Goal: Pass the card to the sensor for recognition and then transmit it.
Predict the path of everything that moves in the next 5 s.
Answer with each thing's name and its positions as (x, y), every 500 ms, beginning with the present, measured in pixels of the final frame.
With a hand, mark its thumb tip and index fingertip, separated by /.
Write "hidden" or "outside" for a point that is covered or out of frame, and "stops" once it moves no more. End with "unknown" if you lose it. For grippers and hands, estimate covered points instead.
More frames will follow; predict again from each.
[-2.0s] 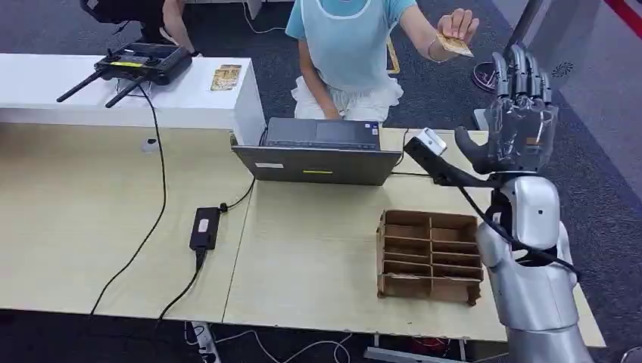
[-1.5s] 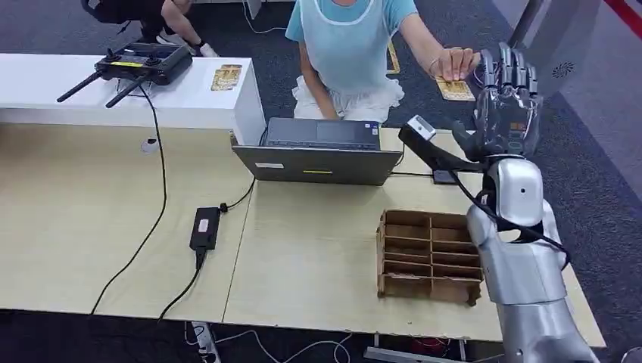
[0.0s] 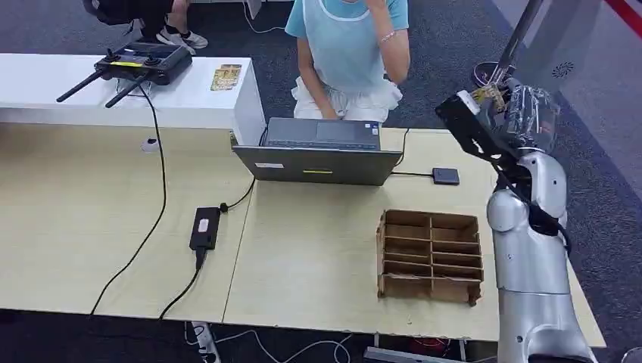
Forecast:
gold printed card: (492, 94) (500, 115) (533, 168) (551, 211) (548, 254) (547, 265) (552, 273) (555, 280) (556, 276) (557, 266) (559, 247)
robot hand: (485, 101)/(496, 88) (514, 113)/(526, 106) (549, 166)/(557, 159) (566, 208)/(575, 200) (562, 252)/(570, 243) (560, 263)/(569, 256) (565, 271)/(574, 264) (567, 277)/(575, 270) (568, 274)/(576, 266) (569, 265)/(578, 258) (572, 246)/(581, 239)
human hand on the right: (369, 3)/(373, 0) (339, 10)/(343, 2) (348, 122)/(344, 128) stops

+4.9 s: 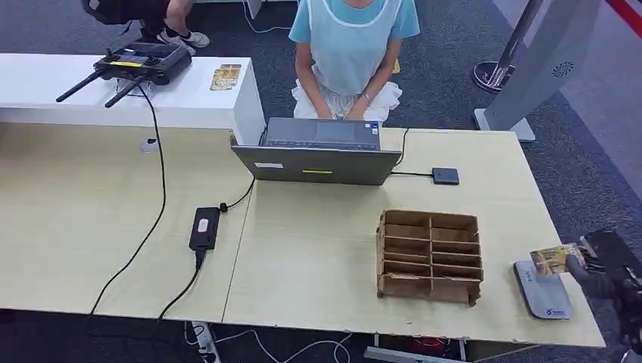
gold printed card: (558, 259) (554, 189) (544, 109) (515, 80) (477, 87) (438, 94) hidden (433, 128) (431, 129) (429, 134) (428, 137)
robot hand: (570, 258)/(580, 251) (568, 190)/(577, 181) (550, 114)/(558, 101) (517, 86)/(525, 72) (479, 93)/(486, 79) (440, 100)/(448, 86) (444, 108)/(457, 58) (467, 109)/(514, 33) (498, 140)/(554, 67) (541, 223)/(576, 126) (541, 282)/(614, 181)
human hand on the right: (346, 122)/(342, 128) (346, 122)/(342, 128) (347, 119)/(346, 127) (364, 113)/(364, 123) (390, 106)/(390, 117) (416, 99)/(415, 111) (429, 111)/(426, 125) (439, 126)/(440, 136) (439, 129)/(444, 138) (445, 132)/(442, 142) (443, 137)/(441, 144)

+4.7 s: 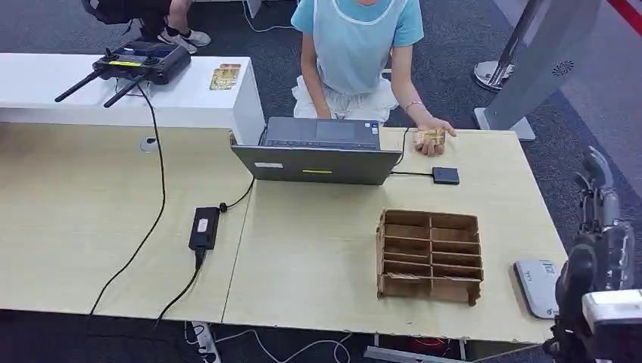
robot hand: (564, 273)/(590, 148) (526, 288)/(631, 203) (470, 304)/(544, 233) (457, 301)/(515, 236) (443, 298)/(485, 239) (449, 301)/(465, 239) (435, 303)/(458, 238) (450, 305)/(470, 242) (454, 300)/(470, 243) (455, 292)/(466, 244) (455, 289)/(462, 248)
human hand on the right: (454, 134)/(441, 145) (435, 138)/(440, 143) stops

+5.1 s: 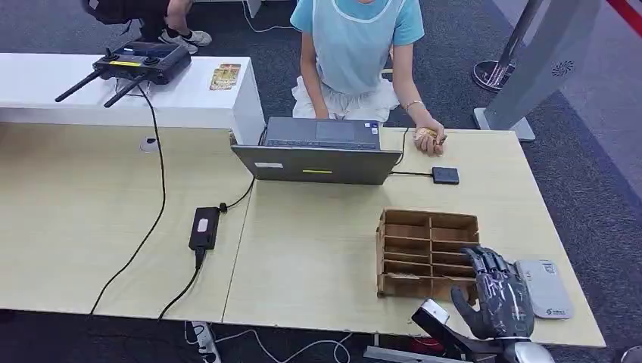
tan card: (456, 279) (456, 279) (456, 279) (456, 279) (456, 279) (456, 278) (456, 276) (452, 267) (450, 242) (448, 214) (445, 187)
robot hand: (455, 289)/(461, 250) (453, 289)/(461, 249) (452, 291)/(460, 259) (453, 290)/(457, 264) (454, 287)/(455, 269) (455, 283)/(456, 271) (455, 280)/(457, 271) (451, 272)/(453, 263) (451, 248)/(454, 239) (454, 221)/(456, 212) (456, 195)/(457, 185)

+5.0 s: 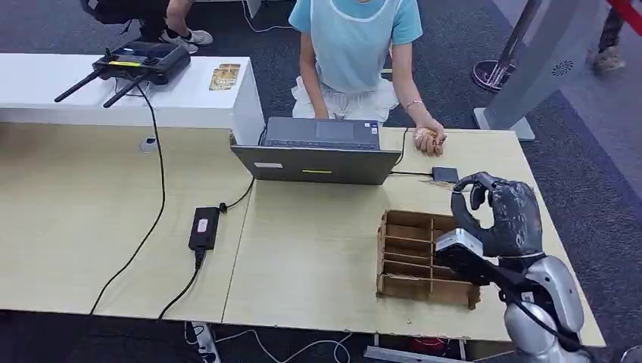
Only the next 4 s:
gold printed card: (427, 136) (419, 118) (422, 101) (426, 94) (423, 99) (432, 138) stops
tan card: (445, 187) (445, 127) (448, 91) (451, 81) (450, 78) (447, 132) stops
robot hand: (456, 195)/(457, 185) (458, 133)/(459, 124) (458, 96)/(462, 86) (453, 94)/(460, 71) (454, 107)/(471, 38) (476, 118)/(506, 53) (460, 179)/(491, 120) (454, 210)/(487, 151) (463, 217)/(487, 161)
human hand on the right: (438, 139)/(441, 146) (431, 115)/(435, 124) (437, 96)/(444, 109) (444, 80)/(445, 90) (441, 79)/(447, 89) (452, 128)/(452, 140) (457, 133)/(457, 143) stops

